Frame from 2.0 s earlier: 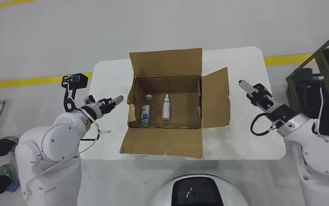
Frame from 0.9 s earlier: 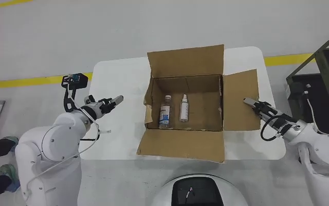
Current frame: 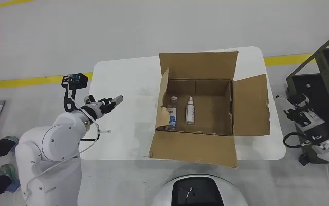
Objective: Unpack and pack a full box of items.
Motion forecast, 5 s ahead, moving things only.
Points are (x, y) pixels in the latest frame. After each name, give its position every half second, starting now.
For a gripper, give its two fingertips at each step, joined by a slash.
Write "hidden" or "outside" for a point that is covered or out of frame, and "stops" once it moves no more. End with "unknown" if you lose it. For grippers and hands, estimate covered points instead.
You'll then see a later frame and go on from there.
robot's left gripper: (92, 101)/(124, 98) (92, 101)/(124, 98) (92, 101)/(124, 98) (92, 101)/(124, 98) (92, 101)/(124, 98) (92, 101)/(124, 98) (106, 95)/(133, 101) (153, 100)/(153, 100) (176, 102)/(176, 102) (183, 110)/(183, 110) (182, 111)/(182, 111)
robot's right gripper: (276, 98)/(292, 98) (285, 97)/(290, 98) (288, 98)/(288, 98) (281, 96)/(287, 97) (304, 83)/(319, 91) (245, 105)/(246, 105) (224, 118)/(224, 118) (227, 114)/(227, 114) (271, 65)/(271, 65) (252, 54)/(252, 54) (230, 54)/(230, 54)

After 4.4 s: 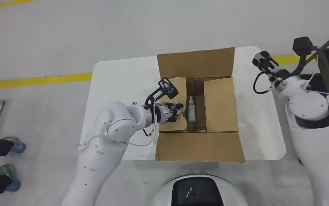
robot's left gripper: (183, 109)/(183, 110) (182, 111)/(182, 111) (171, 100)/(183, 112) (138, 97)/(161, 118) (141, 99)/(163, 121) (135, 116)/(153, 143) (146, 119)/(160, 151) (148, 103)/(166, 132) (141, 101)/(162, 121) (139, 100)/(160, 120) (134, 107)/(155, 127)
robot's right gripper: (256, 55)/(256, 55) (233, 53)/(233, 53) (226, 63)/(226, 63) (221, 89)/(222, 89) (218, 91)/(218, 91) (218, 92)/(218, 92) (216, 95)/(216, 95) (217, 89)/(218, 89) (219, 83)/(219, 83) (208, 96)/(208, 96) (206, 96)/(206, 96)

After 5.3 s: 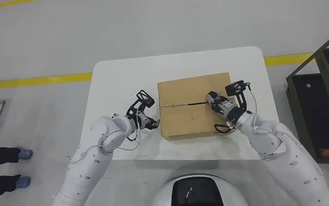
strip of clear packing tape: hidden hidden (155, 100) (155, 100) (155, 100) (156, 100) (156, 98) (157, 92) (162, 89) (169, 88) (173, 87)
robot's left gripper: (144, 105)/(164, 124) (143, 95)/(166, 112) (134, 92)/(159, 108) (139, 92)/(155, 103) (150, 96)/(150, 96) (145, 93)/(157, 104) (139, 94)/(163, 112) (155, 95)/(159, 98) (151, 95)/(151, 95) (150, 83)/(166, 98) (152, 73)/(177, 99)

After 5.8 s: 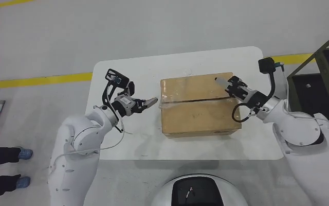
strip of clear packing tape: (177, 85) (177, 85) (177, 85) (177, 85) (177, 86) (174, 86) (173, 83) (174, 80) (174, 81) (181, 84) (188, 92)
robot's left gripper: (132, 85)/(158, 102) (129, 87)/(155, 103) (119, 89)/(148, 100) stops
robot's right gripper: (215, 80)/(229, 83) (220, 72)/(233, 80) (194, 54)/(214, 63) (179, 64)/(201, 69) (177, 70)/(195, 72) (181, 71)/(181, 71) (173, 52)/(173, 52) (181, 55)/(182, 55) (181, 62)/(181, 62) (192, 66)/(192, 65) (204, 72)/(204, 72)

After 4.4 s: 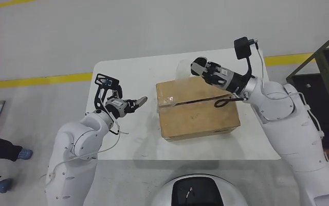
strip of clear packing tape: (179, 82) (186, 90) (190, 95) (192, 97) (193, 98) (192, 100) stops
robot's left gripper: (119, 89)/(148, 100) (119, 89)/(148, 100) (119, 89)/(148, 100) (127, 88)/(153, 99) (133, 88)/(159, 100) (149, 83)/(170, 94) (172, 88)/(172, 88) (181, 97)/(181, 97) (182, 98)/(182, 98) stops
robot's right gripper: (190, 65)/(191, 65) (202, 71)/(202, 71) (211, 75)/(211, 75) (217, 78)/(217, 78) (218, 79)/(218, 78) (215, 85)/(215, 85) (217, 82)/(217, 81) (218, 83)/(218, 83) (219, 84)/(219, 84) (219, 85)/(219, 85) (219, 87)/(220, 85)

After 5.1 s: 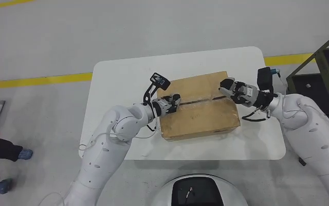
cardboard box: (197, 106) (197, 106) (197, 106) (197, 106) (197, 106) (197, 106) (197, 106) (197, 106) (197, 106) (180, 110) (180, 110)
strip of clear packing tape: (194, 101) (195, 102) (195, 102) (195, 102) (195, 102) (195, 102) (195, 103) (195, 103) (195, 103) (179, 108) (179, 108)
robot's left gripper: (181, 100)/(181, 100) (181, 99)/(181, 99) (177, 93)/(187, 99) (128, 82)/(156, 91) (95, 94)/(124, 94) (95, 94)/(124, 94) (95, 94)/(124, 94) (95, 94)/(124, 94) (95, 94)/(124, 94) (95, 94)/(124, 94) (85, 85)/(114, 84)
robot's right gripper: (218, 90)/(221, 81) (239, 85)/(247, 70) (240, 76)/(241, 76) (201, 91)/(201, 90) (160, 105)/(160, 105) (170, 101)/(170, 100) (191, 100)/(191, 100) (219, 92)/(219, 92) (248, 87)/(248, 87) (216, 108)/(217, 107) (264, 79)/(265, 79)

